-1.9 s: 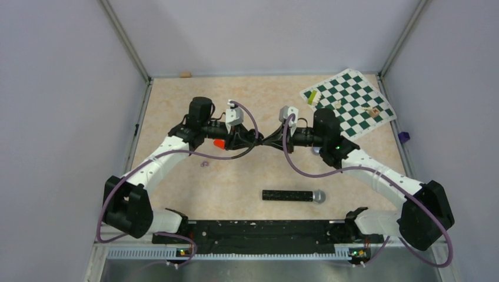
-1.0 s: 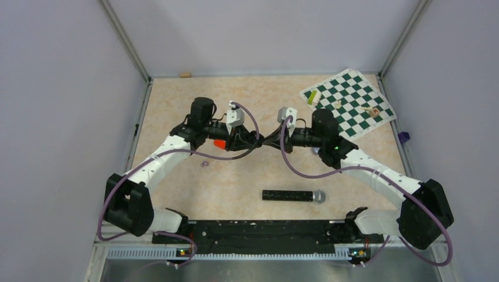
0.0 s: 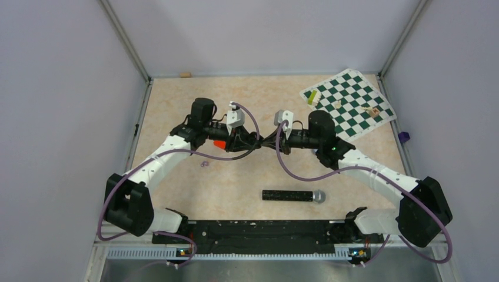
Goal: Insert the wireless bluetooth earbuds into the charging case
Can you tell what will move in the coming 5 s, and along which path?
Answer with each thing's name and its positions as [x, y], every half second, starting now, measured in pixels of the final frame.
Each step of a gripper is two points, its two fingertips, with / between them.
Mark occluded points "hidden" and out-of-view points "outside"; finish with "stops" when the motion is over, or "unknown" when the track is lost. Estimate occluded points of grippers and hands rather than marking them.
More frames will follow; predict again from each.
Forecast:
robot's right gripper: [260, 143]/[261, 142] [259, 144]/[259, 143] [258, 144]/[258, 143] [258, 143]/[258, 142] [259, 147]/[261, 140] [264, 143]/[267, 133] [265, 136]/[270, 125] [262, 146]/[264, 135] [263, 141]/[267, 128] [260, 151]/[262, 135] [261, 145]/[265, 130]

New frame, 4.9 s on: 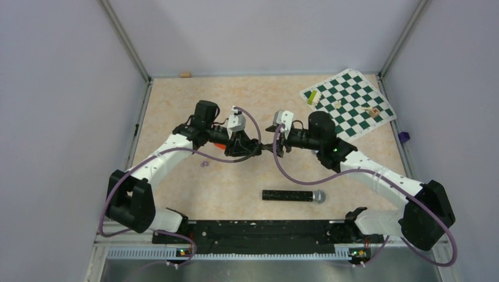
black charging case: [257, 146] [258, 146] [257, 146] [258, 147] [258, 149] [257, 151] [258, 142] [262, 127] [262, 120] stops
robot's left gripper: [256, 149]/[255, 154] [256, 149]/[256, 154] [256, 148]/[256, 153] [257, 148]/[256, 154] [257, 151]/[256, 156] [257, 151]/[256, 156] [258, 143]/[258, 148] [259, 131]/[262, 134] [262, 124]/[265, 123] [260, 122]/[265, 120] [253, 123]/[267, 118]
robot's right gripper: [261, 145]/[265, 130] [261, 155]/[263, 136] [260, 148]/[266, 130] [264, 144]/[270, 124] [264, 137]/[273, 119] [262, 149]/[266, 129] [276, 121]/[295, 103] [291, 108]/[314, 94] [301, 103]/[325, 91] [301, 103]/[326, 91] [307, 103]/[331, 90]

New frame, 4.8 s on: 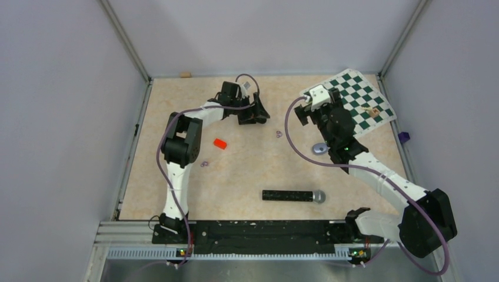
lavender charging case: [320, 148] [320, 148] [320, 149] [322, 149] [321, 151] [316, 155] [311, 158] [311, 158] [311, 158] [307, 152] [290, 133]
robot's left gripper: [255, 123]/[268, 117] [249, 124]/[264, 121] [231, 125]/[247, 123] [224, 122]/[240, 123] [225, 123]/[240, 124] [225, 123]/[240, 124] [226, 124]/[240, 126] [227, 124]/[241, 126] [227, 124]/[241, 126] [228, 123]/[241, 126] [239, 101]/[249, 104]
robot's right gripper: [302, 104]/[327, 92] [310, 112]/[332, 99] [313, 143]/[329, 130] [309, 151]/[325, 140] [309, 161]/[322, 151] [310, 172]/[320, 158] [314, 162]/[320, 143] [310, 162]/[315, 147] [313, 164]/[317, 153] [311, 163]/[314, 156] [290, 130]/[293, 121]

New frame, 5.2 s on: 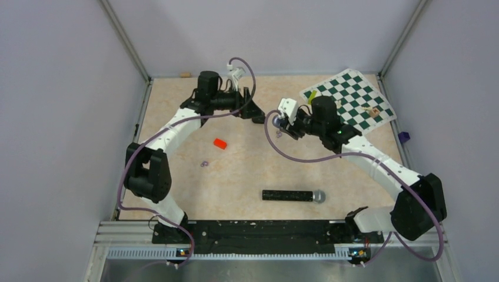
lavender charging case: [278, 122] [279, 126] [277, 128] [277, 129] [277, 129] [278, 132] [283, 141] [284, 149] [285, 152] [285, 153] [283, 143]
robot's left gripper: [256, 111]/[264, 114] [269, 122]/[277, 126] [274, 125]/[280, 129] [276, 128]/[280, 130] [276, 129]/[279, 131] [276, 133]/[278, 136] [282, 142]/[282, 147] [281, 147]/[282, 152] [283, 151]/[283, 156] stops
robot's right gripper: [281, 128]/[286, 118] [282, 132]/[287, 122] [280, 134]/[284, 124] [279, 133]/[283, 123] [277, 141]/[285, 121] [286, 136]/[289, 116] [285, 145]/[286, 131] [286, 152]/[286, 142] [287, 155]/[286, 147] [287, 154]/[287, 150] [287, 145]/[287, 140]

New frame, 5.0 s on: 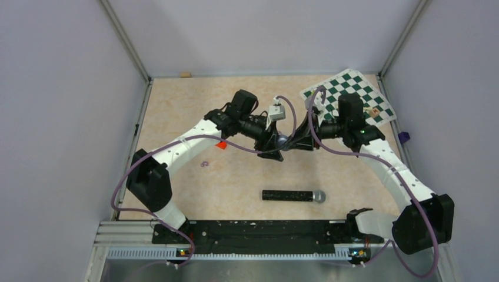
lavender charging case: [283, 143] [283, 143] [283, 144] [283, 144] [285, 142] [284, 143] [260, 120] [237, 124] [231, 127] stops
robot's left gripper: [283, 148]/[284, 159] [282, 145]/[282, 155] [282, 144]/[282, 150] [282, 143]/[282, 149] [282, 142]/[283, 147] [281, 145]/[282, 150] [260, 126]/[262, 130] [231, 124]/[233, 129] [230, 130]/[232, 136] stops
robot's right gripper: [287, 145]/[287, 140] [286, 145]/[285, 141] [286, 145]/[285, 141] [286, 145]/[285, 140] [288, 143]/[289, 134] [291, 139]/[294, 127] [293, 116]/[300, 103] [287, 116]/[294, 113] [287, 127]/[291, 126] [285, 129]/[288, 129] [281, 131]/[284, 131]

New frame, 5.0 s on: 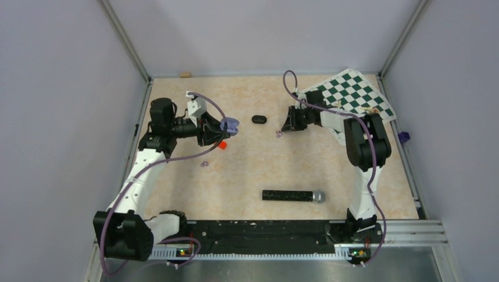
lavender charging case: [229, 126] [228, 125] [228, 125] [229, 123] [241, 116] [258, 129] [261, 137] stops
purple earbud: [278, 134] [276, 134] [274, 136] [275, 126] [282, 103] [278, 108] [275, 121] [267, 135] [261, 140] stops
robot's left gripper: [228, 128]/[230, 134] [227, 127]/[229, 133] [227, 127]/[229, 133] [228, 126]/[229, 132] [238, 122]/[240, 127] [260, 134]/[260, 140] [259, 139]/[258, 146] stops
robot's right gripper: [281, 131]/[284, 131] [278, 132]/[280, 132] [276, 134]/[277, 134] [276, 129]/[277, 129] [284, 100]/[285, 100] [282, 103]/[283, 102] [278, 119]/[278, 118] [267, 132]/[267, 131] [262, 137]/[262, 136] stops

